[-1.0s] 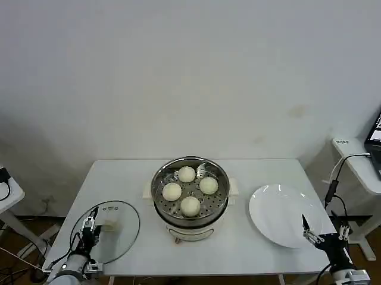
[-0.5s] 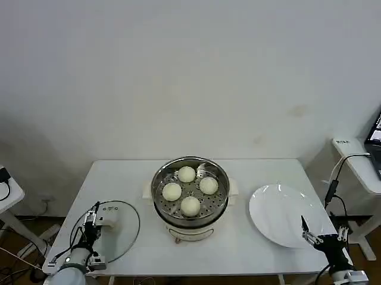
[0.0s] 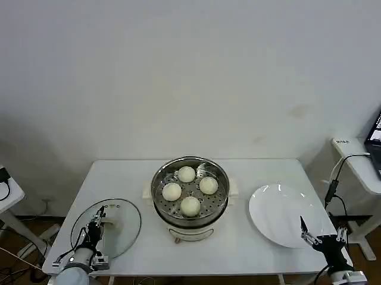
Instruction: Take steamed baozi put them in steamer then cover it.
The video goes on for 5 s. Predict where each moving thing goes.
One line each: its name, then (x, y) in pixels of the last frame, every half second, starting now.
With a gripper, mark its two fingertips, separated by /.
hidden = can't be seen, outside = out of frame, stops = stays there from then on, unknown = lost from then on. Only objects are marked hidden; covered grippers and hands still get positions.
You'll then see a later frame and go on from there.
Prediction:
glass lid with white handle: (107, 229) (102, 215) (97, 201) (99, 189) (130, 186) (162, 183) (187, 181) (189, 184) (190, 186) stops
robot's left gripper: (108, 211)/(108, 211) (106, 209)/(106, 209) (91, 192)/(91, 192) (94, 168)/(94, 168) (131, 152)/(131, 152) (166, 151)/(166, 151) (188, 158)/(188, 158) (192, 163)/(192, 163) stops
robot's right gripper: (303, 213)/(327, 209) (303, 214)/(327, 211) (297, 212)/(321, 208) (290, 210)/(313, 206) (287, 213)/(310, 209) (282, 218)/(305, 214) (279, 220)/(301, 216) (275, 221)/(296, 216) (272, 223)/(294, 218) (270, 223)/(291, 218) (268, 224)/(289, 219)

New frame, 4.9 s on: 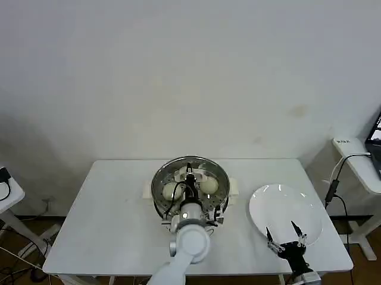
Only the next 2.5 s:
robot's left gripper: (194, 165)/(194, 165) (194, 157)/(195, 173) (193, 159)/(194, 175) (177, 163)/(184, 179) (111, 184)/(133, 194) (78, 214)/(104, 215)
robot's right gripper: (268, 224)/(289, 219) (266, 224)/(287, 219) (265, 225)/(286, 220) (263, 228)/(284, 222) (262, 227)/(283, 221) (264, 231)/(285, 226)

